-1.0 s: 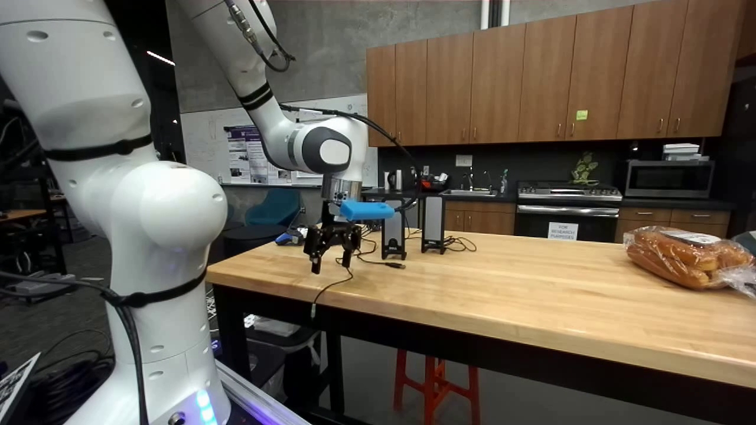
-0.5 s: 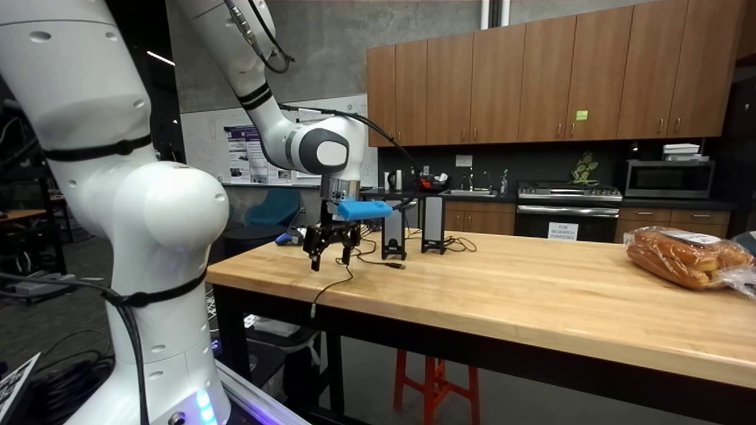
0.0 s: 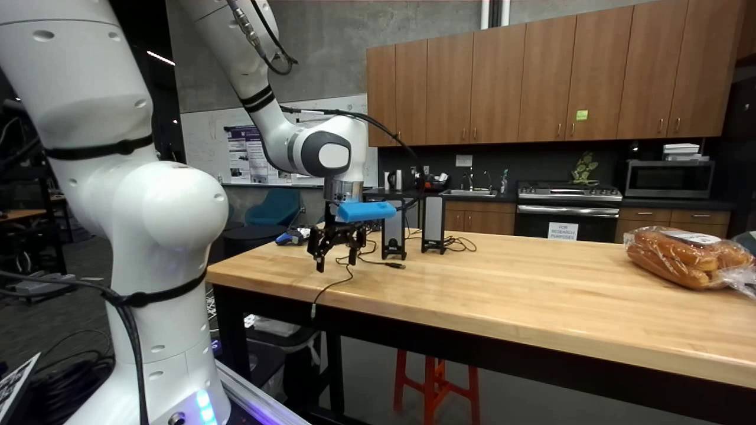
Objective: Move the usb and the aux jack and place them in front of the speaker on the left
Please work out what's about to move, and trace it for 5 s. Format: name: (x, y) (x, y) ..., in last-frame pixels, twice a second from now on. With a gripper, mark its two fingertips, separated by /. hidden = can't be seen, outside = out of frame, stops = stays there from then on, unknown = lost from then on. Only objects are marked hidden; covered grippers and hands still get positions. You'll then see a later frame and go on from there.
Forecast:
black aux cable with green jack: (344, 279) (343, 279) (343, 280) (347, 278) (355, 270) (366, 250) (384, 234) (396, 227) (405, 228) (415, 238) (427, 253)
gripper: (350, 266)/(321, 272) (354, 276)/(324, 281) (353, 275)/(337, 278) (351, 278)/(349, 278) (363, 263)/(362, 264) (381, 236)/(380, 236) (394, 217)/(393, 217) (407, 209)/(406, 210) (417, 213)/(416, 213) (413, 217)/(411, 218) (415, 216)/(405, 221)

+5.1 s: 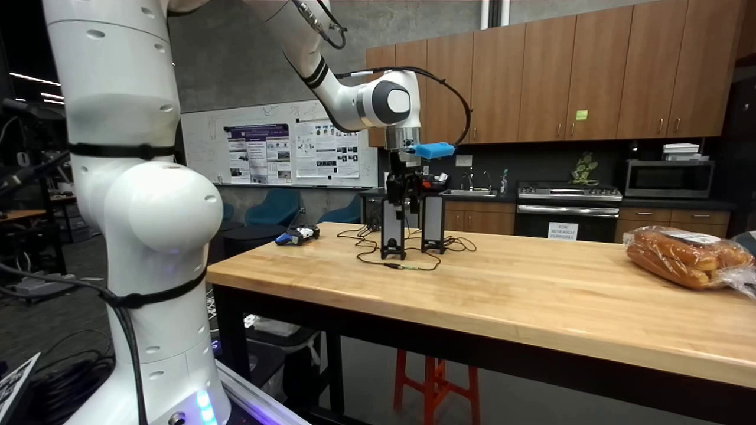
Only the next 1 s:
gripper: (413, 215)/(401, 221) (390, 215)/(373, 219) (374, 213)/(355, 213)

